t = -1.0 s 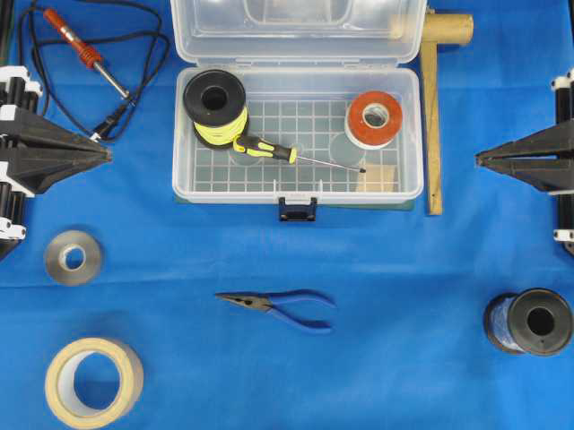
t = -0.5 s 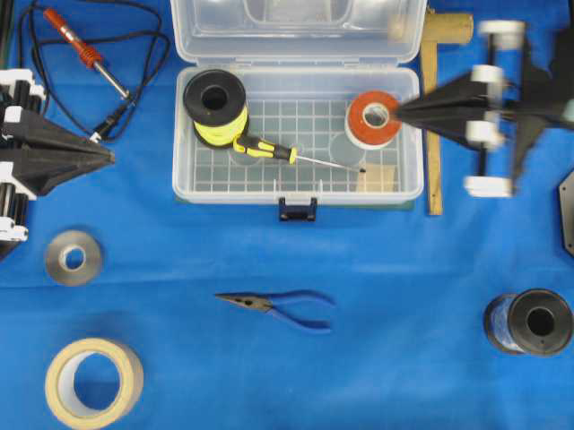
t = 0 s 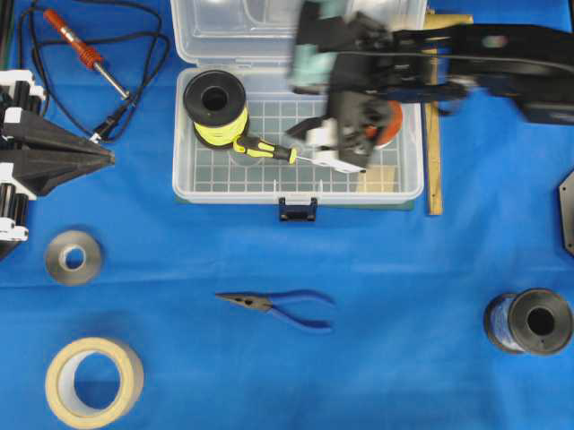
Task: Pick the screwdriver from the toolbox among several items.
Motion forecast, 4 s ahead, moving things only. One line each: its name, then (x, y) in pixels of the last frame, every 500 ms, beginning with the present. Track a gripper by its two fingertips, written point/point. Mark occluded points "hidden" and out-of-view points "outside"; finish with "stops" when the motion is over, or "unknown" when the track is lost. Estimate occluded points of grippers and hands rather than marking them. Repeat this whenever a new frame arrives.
yellow and black screwdriver: (299, 155) (299, 155) (300, 148) (314, 131) (298, 232) (285, 265) (284, 271) stops
right gripper: (294, 107)/(286, 133) (268, 136)/(262, 159) (267, 138)/(265, 154) (278, 113)/(274, 132) (258, 219)/(255, 238) (252, 254)/(250, 271) (252, 254)/(249, 278) (336, 218)/(335, 256) (411, 185)/(413, 236)

